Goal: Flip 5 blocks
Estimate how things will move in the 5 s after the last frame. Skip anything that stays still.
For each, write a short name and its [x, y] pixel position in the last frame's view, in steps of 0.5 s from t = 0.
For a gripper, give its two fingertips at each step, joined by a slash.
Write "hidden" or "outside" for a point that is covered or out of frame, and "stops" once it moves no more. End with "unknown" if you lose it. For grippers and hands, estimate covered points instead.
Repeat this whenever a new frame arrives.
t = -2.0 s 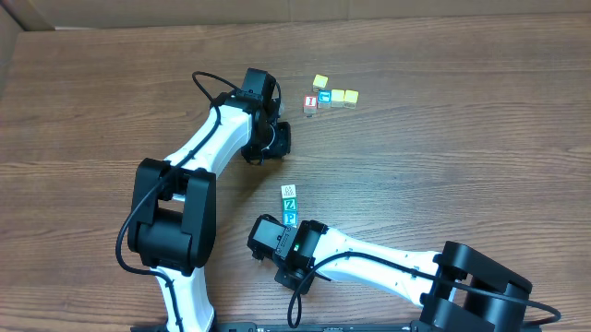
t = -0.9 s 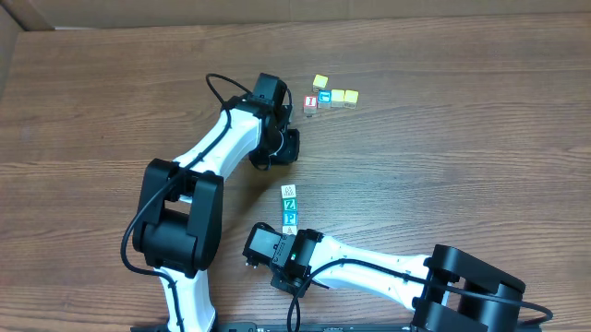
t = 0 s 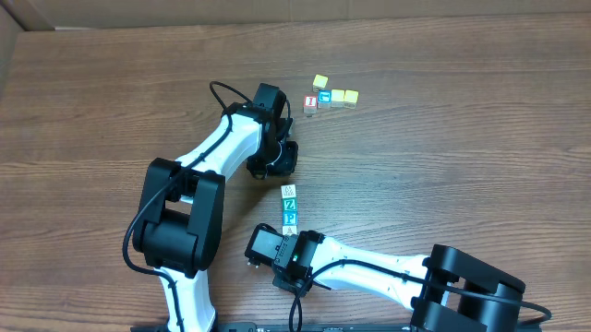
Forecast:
robot's left gripper: [288, 173]/[288, 173] [287, 175]/[287, 175] [288, 173]/[288, 173] [288, 173]/[288, 173] [288, 173]/[288, 173] [287, 175]/[287, 175] [288, 173]/[288, 173] [270, 126]/[270, 126] [195, 124]/[195, 124] [184, 131]/[204, 120] [174, 136]/[212, 117]
robot's right gripper: [293, 269]/[293, 269] [292, 266]/[292, 266] [289, 263]/[289, 262] [293, 263]/[293, 263] [294, 264]/[294, 264] [294, 259]/[294, 259] [292, 256]/[292, 256] [281, 253]/[281, 253] [338, 166]/[338, 166] [403, 145]/[429, 149] [405, 140]/[449, 149]

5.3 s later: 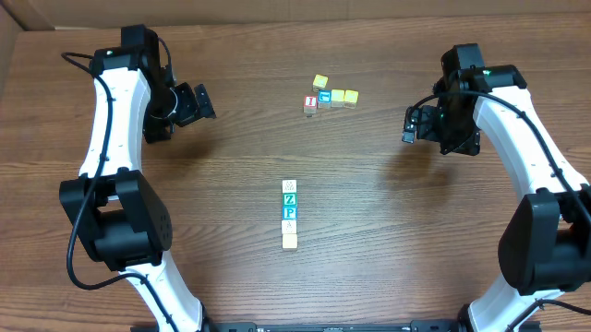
robot's right gripper: [405, 140]/[449, 148] [405, 140]/[449, 148] [405, 140]/[449, 148] [405, 140]/[449, 149] [405, 140]/[449, 148] [405, 140]/[449, 148] [405, 140]/[449, 149] [406, 139]/[449, 147] [437, 112]/[490, 120] [501, 140]/[568, 146] [504, 202]/[566, 207]

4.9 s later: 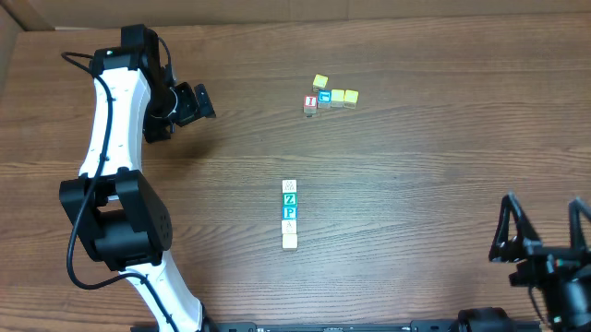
robot's right gripper: [508, 194]/[572, 199] [497, 200]/[556, 202] [520, 189]/[584, 181] [471, 180]/[530, 174] [439, 189]/[490, 184] [437, 190]/[490, 183] [443, 187]/[495, 184] stops

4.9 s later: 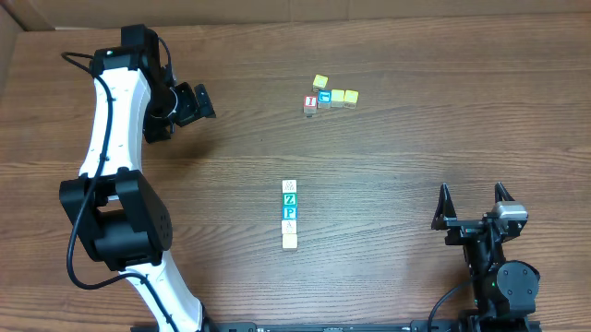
robot's left gripper: [174, 135]/[212, 116] [171, 127]/[211, 108] [127, 107]/[184, 89] [76, 149]/[144, 127] [89, 180]/[154, 162] [20, 205]/[113, 211] [60, 225]/[145, 236] [117, 187]/[179, 190] [151, 188]/[200, 182] [166, 198]/[213, 193] [169, 196]/[217, 194]

